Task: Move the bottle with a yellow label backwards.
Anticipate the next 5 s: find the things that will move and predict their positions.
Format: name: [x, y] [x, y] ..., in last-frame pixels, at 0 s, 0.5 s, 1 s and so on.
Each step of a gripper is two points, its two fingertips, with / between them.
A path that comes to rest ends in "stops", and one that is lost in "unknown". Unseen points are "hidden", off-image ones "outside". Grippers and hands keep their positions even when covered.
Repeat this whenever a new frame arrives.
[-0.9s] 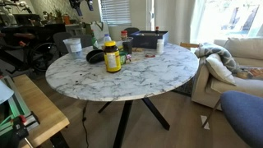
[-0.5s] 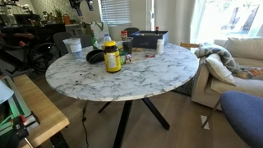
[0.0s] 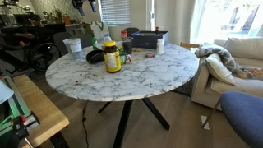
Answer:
brown bottle with yellow label and cap: [112, 57] [112, 57] [112, 57] [112, 57] [112, 57] [112, 57] [112, 57] [112, 57] [112, 56] [110, 49] [111, 23]
gripper: [95, 11]/[84, 16] [97, 23]/[83, 24] [97, 24]/[84, 24] [112, 27]/[98, 28] [113, 39]/[100, 36] [115, 40]/[102, 37] [114, 42]/[101, 39] [115, 45]/[103, 42] [116, 46]/[107, 45] [114, 39]/[105, 38] [110, 14]/[99, 13]

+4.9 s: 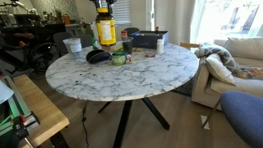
brown bottle with yellow label and cap: [105, 28] [125, 10] [139, 2] [143, 2] [151, 8] [145, 15] [146, 23] [147, 32] [150, 39] [151, 42] [146, 42]
gripper: [110, 14]/[100, 13] outside outside outside outside [150, 5]/[141, 5] [150, 8]/[142, 8] [151, 25]/[143, 24] [153, 29]/[145, 29] [156, 22]/[144, 22] [149, 10]/[137, 10]

